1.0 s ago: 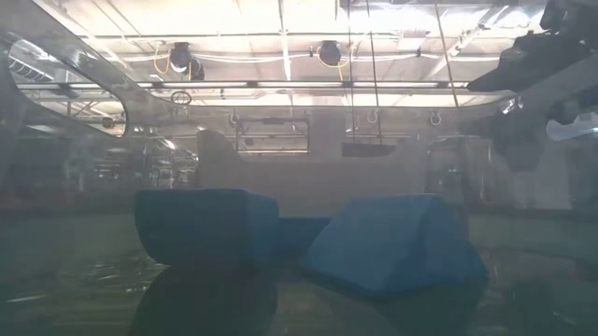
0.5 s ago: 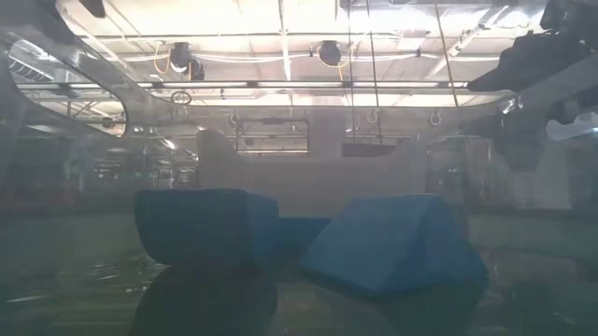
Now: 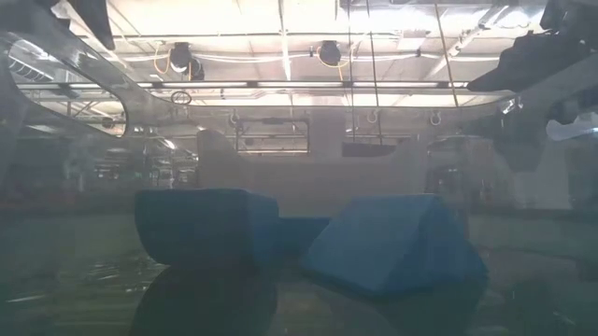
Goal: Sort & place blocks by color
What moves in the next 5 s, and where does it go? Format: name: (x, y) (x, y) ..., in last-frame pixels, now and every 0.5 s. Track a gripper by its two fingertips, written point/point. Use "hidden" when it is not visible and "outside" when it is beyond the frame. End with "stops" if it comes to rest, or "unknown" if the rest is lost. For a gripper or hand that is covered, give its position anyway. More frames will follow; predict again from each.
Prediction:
robot's left gripper: (89, 67)/(113, 51) (126, 91)/(144, 73) (149, 142)/(165, 128) (193, 127)/(200, 105) (185, 134)/(188, 109) (179, 146)/(182, 123) (179, 146)/(182, 123) (179, 142)/(182, 118) (180, 140)/(182, 116) (183, 134)/(187, 111) (182, 129)/(189, 107)
robot's right gripper: (472, 97)/(464, 131) (472, 97)/(464, 131) (472, 97)/(464, 131) (472, 97)/(464, 131) (472, 85)/(463, 120) (475, 38)/(463, 78) outside/(471, 31) outside/(480, 6) outside/(466, 25) (470, 27)/(464, 54) (486, 46)/(485, 69)

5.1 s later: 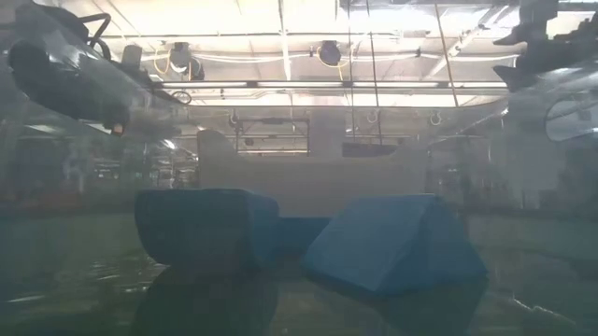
robot's left gripper: (182, 129)/(189, 108) (175, 115)/(183, 94) (146, 88)/(153, 67) (105, 85)/(116, 67) (71, 79)/(85, 62) stops
robot's right gripper: (490, 48)/(491, 70) (509, 52)/(512, 73) (540, 44)/(545, 65) (564, 35)/(570, 56) stops

